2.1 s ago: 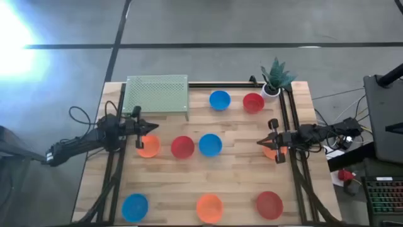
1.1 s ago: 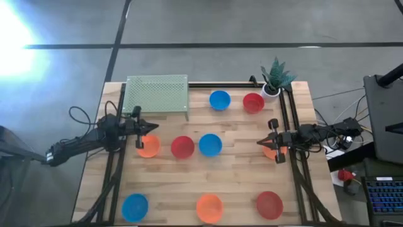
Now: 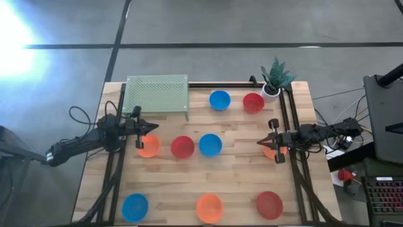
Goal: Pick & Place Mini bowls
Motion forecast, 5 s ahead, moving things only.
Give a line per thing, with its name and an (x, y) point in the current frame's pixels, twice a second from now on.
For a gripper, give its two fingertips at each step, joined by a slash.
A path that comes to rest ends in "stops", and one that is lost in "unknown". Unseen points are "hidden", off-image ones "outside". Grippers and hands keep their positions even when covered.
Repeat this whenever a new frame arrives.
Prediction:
robot's left gripper: (160, 127)/(160, 127) (160, 127)/(160, 127) (160, 127)/(160, 127) (160, 127)/(160, 127) (160, 127)/(160, 127) (159, 127)/(159, 127) (154, 123)/(154, 123) (156, 123)/(156, 123) (156, 125)/(156, 125) (155, 134)/(155, 134) (154, 138)/(155, 139)

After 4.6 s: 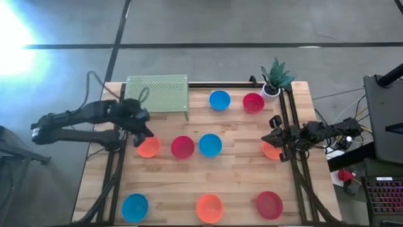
orange mini bowl: (148, 146) (148, 146) (148, 146) (148, 145) (149, 144) (149, 143) (154, 140) (159, 138) (157, 128) (144, 109) (135, 92)
robot's left gripper: (154, 136)/(154, 136) (155, 138)/(155, 139) (157, 141)/(158, 142) (158, 144)/(160, 145) (160, 145)/(162, 146) (159, 146)/(161, 147) (159, 148)/(159, 148) (162, 147)/(162, 147) (164, 134)/(164, 134) (148, 112)/(148, 112) (142, 96)/(142, 96)

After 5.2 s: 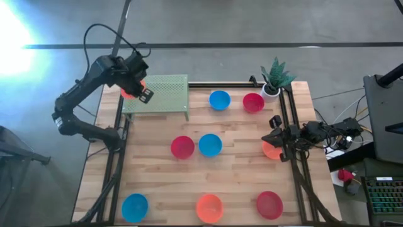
robot's left gripper: (140, 93)/(140, 93) (144, 93)/(144, 93) (146, 97)/(146, 97) (140, 102)/(140, 102) (140, 102)/(141, 102) (140, 101)/(142, 103) (142, 94)/(144, 97) (143, 83)/(145, 86) (146, 91)/(146, 91) (154, 112)/(154, 112) (168, 136)/(168, 136)
robot's right gripper: (262, 138)/(262, 138) (263, 138)/(263, 138) (263, 138)/(263, 138) (263, 138)/(263, 138) (263, 138)/(263, 138) (263, 138)/(263, 138) (263, 138)/(263, 138) (263, 138)/(263, 138) (261, 131)/(261, 131) (264, 124)/(264, 124) (269, 121)/(269, 121)

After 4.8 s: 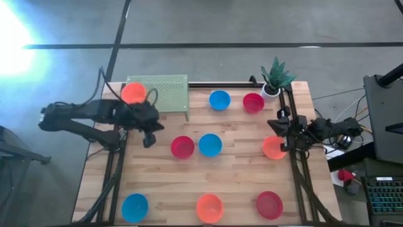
red mini bowl: (183, 148) (183, 148) (183, 148) (183, 147) (183, 147) (183, 148) (184, 149) (184, 150) (180, 146) (174, 129) (166, 109)
robot's left gripper: (164, 128)/(164, 128) (170, 141)/(170, 141) (170, 143)/(170, 145) (172, 138)/(174, 140) (175, 136)/(177, 138) (178, 139)/(180, 141) (180, 142)/(180, 143) (180, 144)/(181, 144) (178, 141)/(178, 141) (165, 117)/(165, 117) (154, 90)/(154, 90)

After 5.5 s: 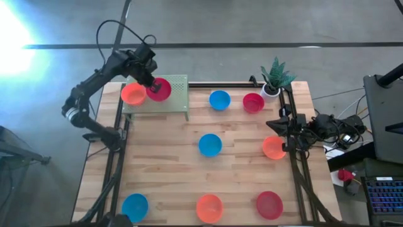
robot's left gripper: (152, 84)/(152, 84) (153, 85)/(153, 85) (151, 84)/(151, 84) (150, 84)/(152, 85) (150, 83)/(152, 84) (149, 93)/(151, 95) (146, 93)/(147, 94) (150, 84)/(151, 85) (150, 92)/(151, 94) (155, 104)/(156, 106) (171, 119)/(171, 121)
robot's right gripper: (266, 123)/(266, 123) (266, 123)/(266, 123) (266, 123)/(266, 123) (266, 123)/(266, 123) (266, 123)/(266, 123) (266, 123)/(266, 123) (266, 123)/(266, 123) (268, 119)/(268, 119) (268, 118)/(268, 117) (268, 114)/(268, 114) (254, 124)/(254, 124)

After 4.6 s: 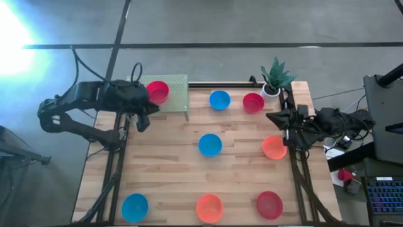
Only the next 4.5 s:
robot's left gripper: (158, 107)/(159, 109) (175, 122)/(175, 124) (186, 138)/(186, 140) (187, 140)/(187, 142) (186, 140)/(186, 142) (186, 140)/(186, 142) (184, 140)/(185, 142) (185, 139)/(186, 141) (188, 137)/(189, 139) (195, 135)/(196, 136)
robot's right gripper: (265, 115)/(265, 115) (252, 127)/(252, 127) (245, 141)/(245, 141) (240, 149)/(240, 149) (228, 149)/(228, 149) (222, 152)/(222, 152) (216, 151)/(216, 151) (225, 142)/(225, 142) (231, 134)/(231, 134) (236, 130)/(236, 130)

